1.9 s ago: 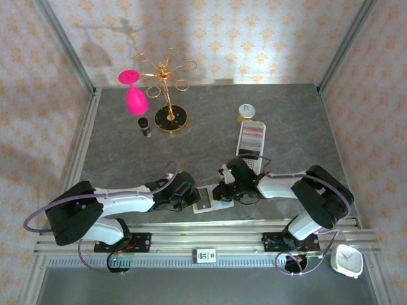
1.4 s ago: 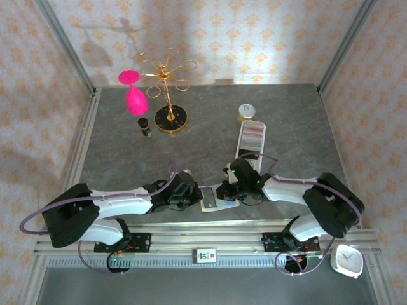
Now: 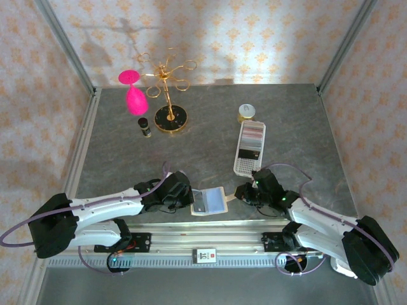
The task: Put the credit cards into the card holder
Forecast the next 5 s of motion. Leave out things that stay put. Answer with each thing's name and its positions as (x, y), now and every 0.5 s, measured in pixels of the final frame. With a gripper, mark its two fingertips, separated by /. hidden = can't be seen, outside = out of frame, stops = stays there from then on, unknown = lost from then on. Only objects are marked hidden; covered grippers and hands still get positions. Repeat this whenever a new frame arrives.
beige card holder: (208, 201) (210, 202) (212, 202) (212, 203) (209, 204) (202, 205) (200, 205) stops
robot's left gripper: (192, 199)/(192, 199) (193, 197)/(194, 197) (213, 197)/(219, 195) (215, 201)/(218, 201) (214, 196)/(214, 196) (205, 200)/(205, 200) (206, 202)/(206, 202) (206, 203)/(206, 203) (206, 203)/(206, 203) (203, 202)/(203, 202) (194, 206)/(194, 206)
robot's right gripper: (235, 193)/(237, 194) (235, 193)/(235, 193) (235, 196)/(235, 196) (234, 196)/(236, 197) (233, 195)/(237, 197) (228, 192)/(231, 194) (219, 187)/(219, 188) (207, 188)/(207, 188) (206, 194)/(206, 194) stops

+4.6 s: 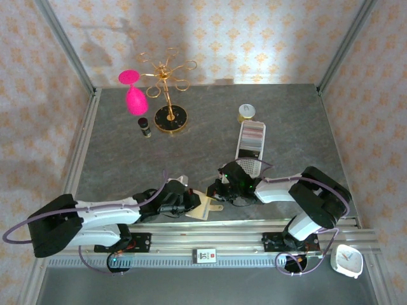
robot's left gripper: (201, 201)/(201, 201) (194, 206)/(194, 206) (196, 206)/(196, 206) (196, 205)/(196, 205) (196, 205)/(196, 205) (196, 205)/(196, 205) (196, 205)/(196, 205) (196, 205)/(196, 205) (196, 205)/(196, 205) (196, 205)/(196, 205) (191, 205)/(191, 205)
robot's right gripper: (207, 195)/(207, 195) (206, 194)/(206, 194) (214, 189)/(217, 190) (225, 202)/(228, 204) (222, 206)/(225, 207) (222, 208)/(223, 209) (210, 203)/(210, 203) (201, 202)/(201, 202) stops

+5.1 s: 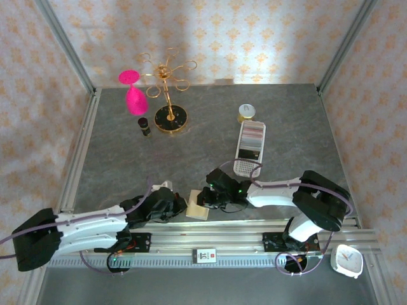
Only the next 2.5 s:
robot's left gripper: (187, 204)/(187, 204) (152, 174)/(169, 161) (107, 147)/(129, 134) (98, 162)/(120, 152) (113, 145)/(135, 140) (114, 143)/(136, 138)
robot's right gripper: (198, 202)/(200, 203) (211, 158)/(222, 162) (262, 136)/(283, 141) (273, 147)/(295, 152) (273, 142)/(294, 146) (275, 139)/(296, 143)

